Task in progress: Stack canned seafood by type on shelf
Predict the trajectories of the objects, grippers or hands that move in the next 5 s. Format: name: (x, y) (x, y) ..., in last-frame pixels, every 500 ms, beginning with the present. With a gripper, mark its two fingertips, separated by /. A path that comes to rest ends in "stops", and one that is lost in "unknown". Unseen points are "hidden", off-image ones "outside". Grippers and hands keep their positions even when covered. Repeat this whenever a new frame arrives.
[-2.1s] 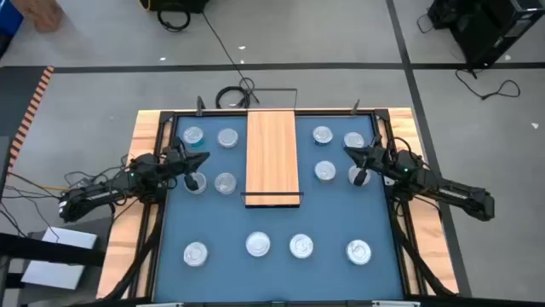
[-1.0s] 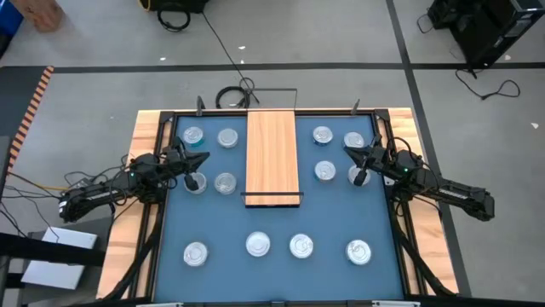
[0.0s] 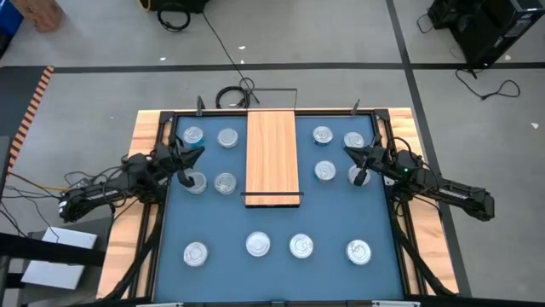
robot's left gripper: (205, 148)/(205, 149) (211, 159)/(211, 159) (212, 153)/(212, 154) (215, 171)/(215, 171) (217, 173)/(217, 174) (223, 196)/(223, 197) (218, 223)/(218, 224) (244, 243)/(244, 244) (252, 248)/(251, 250) stops

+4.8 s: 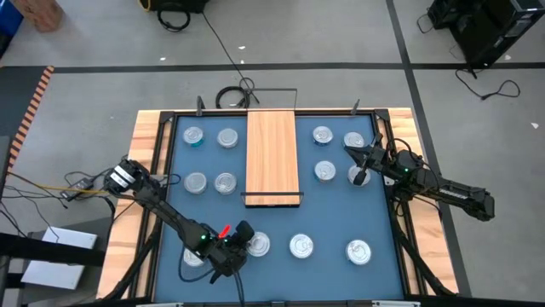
silver-lidded seafood can: (258, 244) (255, 243) (254, 248) (260, 254) (262, 232) (260, 250) (262, 267) (262, 269) (262, 268) (258, 259) (255, 250)
robot's left gripper: (249, 245)/(247, 248) (249, 251)/(249, 251) (252, 255)/(252, 255) (260, 257)/(260, 257) (261, 233)/(261, 233) (262, 227)/(262, 227) (256, 251)/(254, 255) (255, 261)/(252, 264) (256, 259)/(255, 260) (260, 263)/(260, 263) (255, 250)/(255, 250)

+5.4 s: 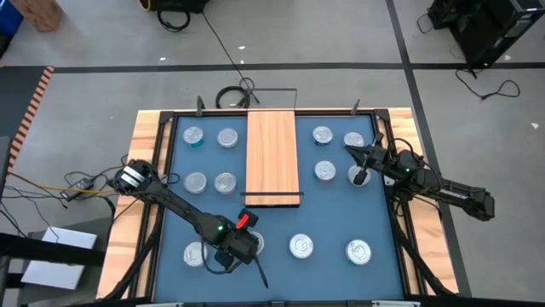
silver-lidded seafood can: (252, 243) (249, 242) (246, 241) (243, 240) (243, 242) (246, 252) (250, 253) (251, 250) (253, 247) (244, 265) (244, 271)
robot's left gripper: (245, 238)/(245, 238) (240, 240)/(239, 241) (241, 248)/(237, 254) (238, 245)/(236, 249) (238, 254)/(238, 254) (244, 257)/(244, 257) (248, 253)/(248, 253) (251, 246)/(251, 247) (255, 234)/(252, 241) (254, 242)/(249, 255) (245, 247)/(243, 254)

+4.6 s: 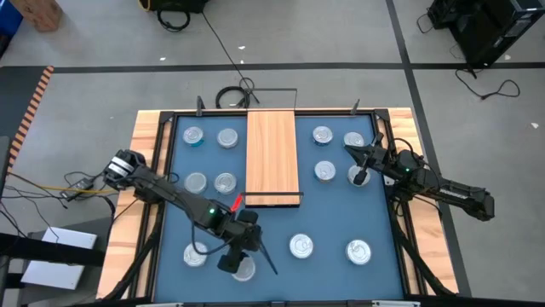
silver-lidded seafood can: (243, 268) (244, 271) (244, 271) (244, 271) (243, 269) (243, 261) (243, 253) (242, 243) (241, 233) (242, 230) (240, 240)
robot's left gripper: (253, 244)/(248, 257) (245, 249)/(244, 254) (245, 254)/(244, 257) (244, 254)/(243, 258) (244, 256)/(244, 257) (243, 247)/(243, 247) (239, 260)/(239, 260) (239, 240)/(239, 240) (241, 242)/(238, 249) (239, 239)/(237, 245) (237, 251)/(237, 251)

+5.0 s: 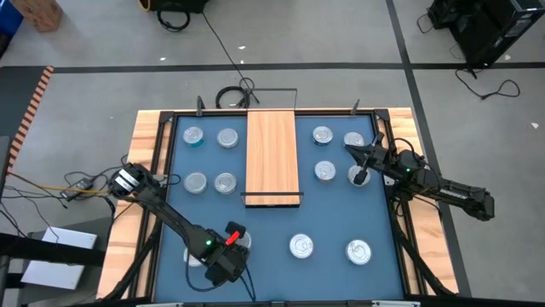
silver-lidded seafood can: (240, 240) hidden (244, 239) (244, 254) (245, 261) (245, 261) (244, 255) (243, 247) (242, 254) stops
robot's left gripper: (237, 252)/(237, 252) (241, 252)/(241, 252) (244, 245)/(244, 245) (243, 244)/(243, 244) (241, 257)/(238, 260) (237, 260)/(233, 264) (234, 259)/(233, 260) (236, 258)/(236, 258) (243, 247)/(243, 247) (245, 245)/(244, 248) (251, 245)/(251, 245)

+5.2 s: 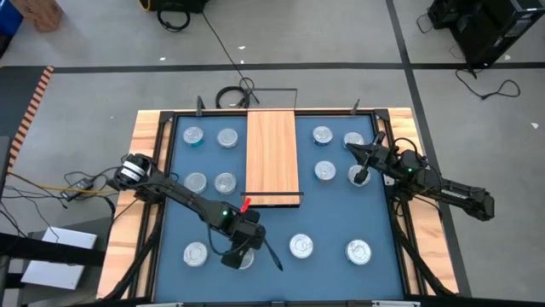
silver-lidded seafood can: (242, 257) (242, 257) (243, 256) (247, 254) (249, 251) (249, 251) (248, 247) (248, 243) (248, 246) (250, 252) (250, 252)
robot's left gripper: (250, 246)/(250, 246) (251, 243)/(250, 243) (247, 247)/(247, 247) (251, 244)/(251, 244) (244, 255)/(244, 256) (242, 257)/(238, 262) (242, 253)/(241, 254) (243, 254)/(243, 254) (248, 251)/(248, 251) (251, 260)/(251, 260) (246, 267)/(243, 273)

